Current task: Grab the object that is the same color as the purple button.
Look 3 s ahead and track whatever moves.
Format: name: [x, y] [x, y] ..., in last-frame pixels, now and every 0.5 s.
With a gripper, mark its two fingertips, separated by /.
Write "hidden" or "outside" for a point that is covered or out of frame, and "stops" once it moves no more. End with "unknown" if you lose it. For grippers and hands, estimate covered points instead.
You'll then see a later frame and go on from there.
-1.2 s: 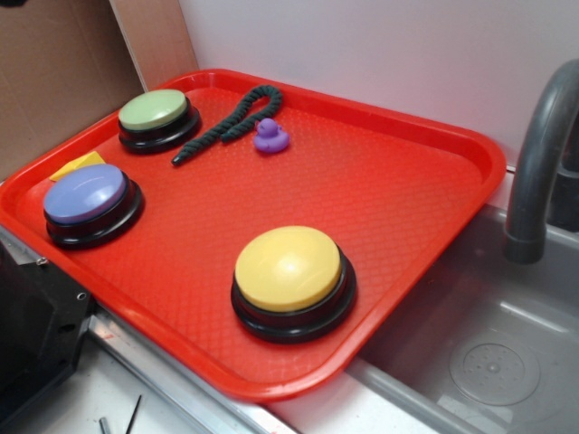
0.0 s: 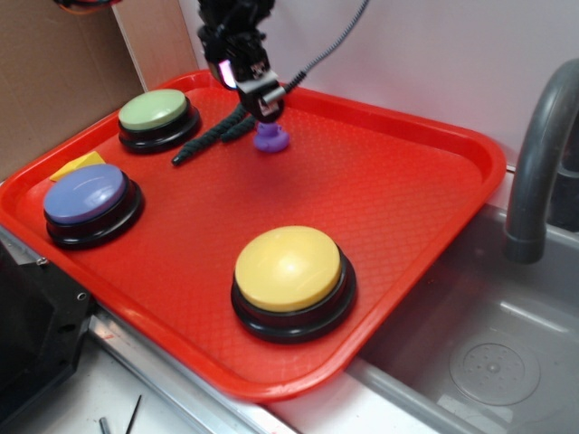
purple rubber duck: [271, 137] hidden hidden hidden [272, 141] [236, 113] [214, 96]
robot's right gripper: [233, 86]/[263, 110] [259, 113]/[284, 140] [255, 127]/[277, 154] [264, 136]/[283, 166] [277, 141]/[292, 170] [270, 148]/[283, 170] [189, 81]/[218, 96]

